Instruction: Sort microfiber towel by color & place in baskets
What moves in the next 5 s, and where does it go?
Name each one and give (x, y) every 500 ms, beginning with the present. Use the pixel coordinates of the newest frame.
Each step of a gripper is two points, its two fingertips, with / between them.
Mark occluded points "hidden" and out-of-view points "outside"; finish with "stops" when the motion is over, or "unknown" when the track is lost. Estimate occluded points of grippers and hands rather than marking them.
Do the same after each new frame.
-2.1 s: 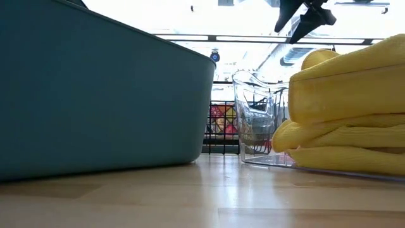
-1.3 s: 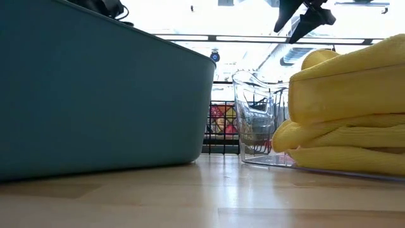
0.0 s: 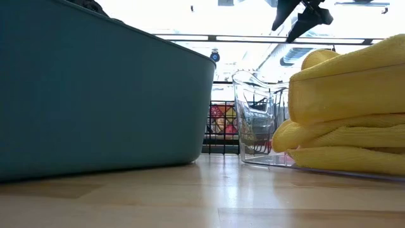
green towel: hidden hidden hidden (152, 28) (154, 28) (156, 27) (149, 25) (115, 19) (132, 25) (141, 37) hidden
robot's left gripper: (118, 98)/(124, 96) (121, 99)/(124, 98) (137, 63)/(137, 63) outside outside outside outside outside outside (118, 26)/(118, 26) (105, 84)/(105, 84)
robot's right gripper: (274, 32)/(288, 43) (272, 30)/(286, 42) (272, 31)/(286, 42) (272, 33)/(286, 43) (273, 39)/(285, 47) (276, 40)/(282, 46) (272, 32)/(283, 43) (269, 17)/(284, 32) (270, 17)/(284, 31) (269, 18)/(283, 31) (270, 35)/(285, 46)

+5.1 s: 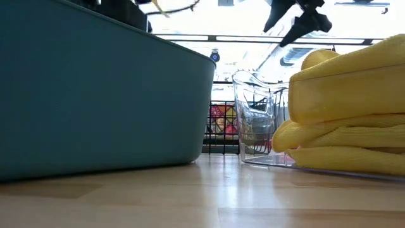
pink towel: hidden hidden hidden hidden hidden hidden hidden (237, 37) (228, 78) (225, 117) (225, 133)
robot's left gripper: (102, 104)/(102, 104) (109, 118)/(99, 116) (119, 49)/(91, 31) (147, 10)/outside (151, 49)/(157, 34) (160, 40)/(168, 27) (158, 21)/(164, 9) outside outside outside (134, 35)/(140, 26)
robot's right gripper: (266, 33)/(281, 46) (261, 27)/(276, 43) (261, 27)/(276, 43) (269, 39)/(287, 51) (285, 108)/(304, 113) (284, 136)/(301, 139) (294, 146)/(296, 146) (248, 37)/(248, 37) (211, 53)/(212, 53) (218, 70)/(226, 79) (204, 44)/(215, 63)

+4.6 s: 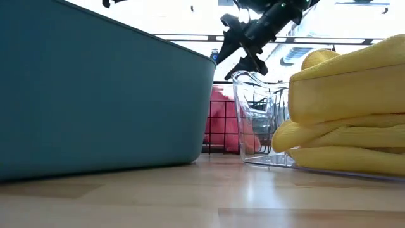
pink towel: (225, 124) (225, 136) (225, 136) (225, 136) (225, 136) (225, 137) (226, 139) stops
pink towel: hidden hidden hidden hidden (140, 39) (163, 62) (191, 91) (214, 117) (214, 121) stops
robot's left gripper: outside (117, 59)/(125, 52) (102, 110)/(110, 109) (109, 130)/(111, 130) (131, 43)/(131, 43) outside (212, 68)/(212, 68) (198, 62)/(201, 54) (110, 98)/(120, 97) (112, 127)/(122, 128) (122, 121)/(123, 121)
robot's right gripper: (215, 67)/(225, 79) (205, 41)/(216, 60) (210, 47)/(221, 64) (210, 48)/(222, 64) (210, 45)/(221, 62) (217, 4)/(225, 20) (227, 4)/(236, 18) (228, 8)/(237, 21) (229, 11)/(239, 24) stops

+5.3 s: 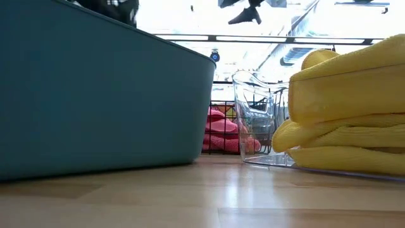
yellow towel: hidden hidden (192, 38) (196, 35) (264, 31) (330, 33) (318, 80) (314, 92) (317, 85) (320, 79) (320, 79)
stack of yellow towels: (351, 111) (351, 111) (351, 111) (351, 111) (351, 111) (351, 112) (351, 118) (351, 121) (351, 119) stops
robot's left gripper: (146, 46)/(146, 46) (176, 12)/(176, 12) (192, 9)/(192, 9) (189, 3)/outside (155, 22)/(159, 16) (162, 22)/(166, 16) (163, 20)/(166, 14) (162, 19)/(166, 14) (162, 19)/(166, 14) (175, 27)/(176, 22) (161, 49)/(161, 49)
robot's right gripper: (221, 9)/(230, 24) (191, 6)/(196, 22) (192, 14)/(196, 24) (196, 20)/(196, 21) (253, 11)/(253, 12) outside (320, 98)/(320, 98) (329, 105)/(338, 115) (317, 42)/(328, 67) (268, 66)/(270, 68) (267, 36)/(267, 36)

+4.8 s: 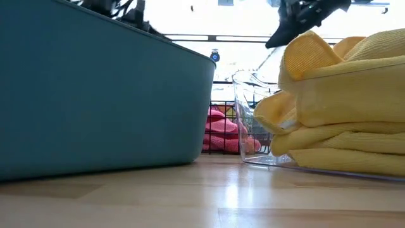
robot's left gripper: (174, 34)/(174, 34) (149, 61)/(149, 61) (142, 46)/(142, 46) (122, 47)/(122, 47) (118, 51)/(118, 51) (118, 51)/(118, 51) (118, 51)/(118, 51) (110, 29)/(110, 29) (103, 12)/(103, 12) (107, 30)/(107, 30) (107, 55)/(107, 55)
robot's right gripper: (266, 48)/(266, 49) (268, 27)/(268, 27) (280, 14)/(280, 14) (294, 8)/(294, 8) (297, 6)/(297, 6) (295, 32)/(295, 32) (295, 49)/(295, 49) (297, 81)/(297, 81) (307, 95)/(307, 95) (311, 58)/(311, 58) (311, 64)/(311, 64)

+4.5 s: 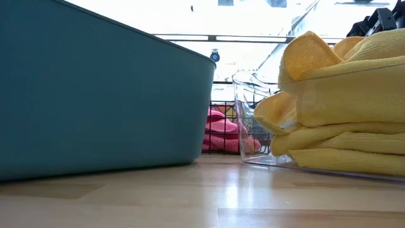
yellow towel: (320, 79) hidden hidden hidden hidden (310, 127) stops
stack of yellow towels: (351, 117) hidden hidden hidden hidden (318, 141) stops
robot's left gripper: (107, 30)/(107, 30) (107, 55)/(107, 55) stops

